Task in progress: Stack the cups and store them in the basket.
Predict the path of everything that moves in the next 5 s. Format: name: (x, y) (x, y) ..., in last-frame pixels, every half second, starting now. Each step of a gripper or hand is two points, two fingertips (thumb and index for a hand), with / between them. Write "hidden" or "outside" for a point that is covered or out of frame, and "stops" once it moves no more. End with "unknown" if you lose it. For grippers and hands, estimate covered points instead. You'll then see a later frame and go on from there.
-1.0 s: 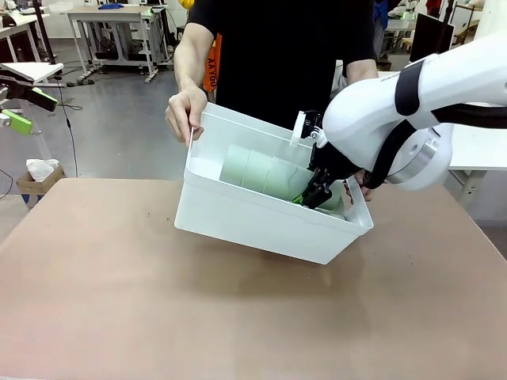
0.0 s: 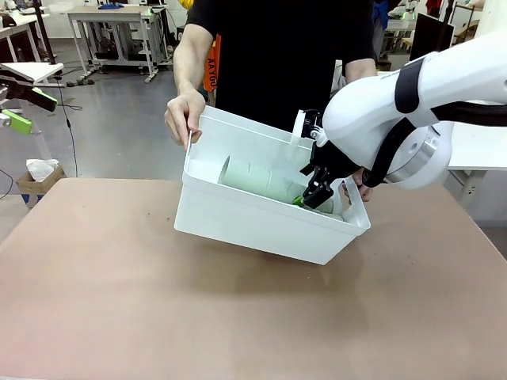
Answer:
white plastic basket: (266, 189) (266, 188) (266, 185) (266, 175) (267, 164) (266, 162) (263, 149) (263, 130) (281, 114) (310, 102) (329, 96)
stack of pale green cups: (276, 188) (276, 189) (277, 185) (280, 175) (282, 164) (280, 161) (276, 148) hidden hidden hidden hidden
hand on the left: (193, 131)/(186, 149) (191, 130)/(184, 148) (187, 129)/(179, 145) (179, 127)/(171, 142) (175, 120)/(168, 136) (175, 115)/(169, 131) (175, 102)/(167, 117) (182, 85)/(175, 98) (212, 77)/(207, 89) (254, 75)/(255, 89) (290, 73)/(294, 87)
hand on the right: (361, 186)/(367, 201) (359, 180)/(365, 195) (360, 171)/(365, 185) (362, 152)/(367, 165) (364, 134)/(369, 149) (362, 135)/(367, 150) (357, 122)/(362, 137) (348, 102)/(354, 116) (348, 83)/(355, 94) (354, 66)/(363, 72) (359, 61)/(368, 67)
robot's right gripper: (303, 176)/(295, 204) (315, 155)/(307, 182) (355, 113)/(351, 134) (434, 103)/(442, 118) (453, 116)/(465, 130) stops

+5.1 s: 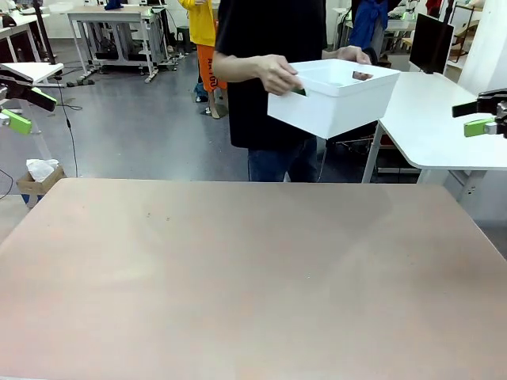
white plastic basket: (333, 96) (381, 81) (414, 67) (417, 67) (425, 73) (430, 81) (434, 89) (437, 96) stops
hand on the left: (297, 73)/(302, 87) (366, 62)/(372, 74) (418, 54)/(425, 65) (431, 55)/(438, 64) (437, 60)/(445, 68) (443, 69)/(450, 77) (449, 80)/(455, 88) (444, 92)/(449, 100) (399, 112)/(398, 119) (359, 131)/(356, 138) (338, 142)/(335, 150)
hand on the right: (360, 61)/(369, 66) (388, 47)/(397, 51) (397, 35)/(406, 38) (394, 36)/(401, 40) (403, 43)/(410, 44) (407, 50)/(415, 52) (411, 58)/(419, 61) (414, 64)/(421, 68) outside outside outside

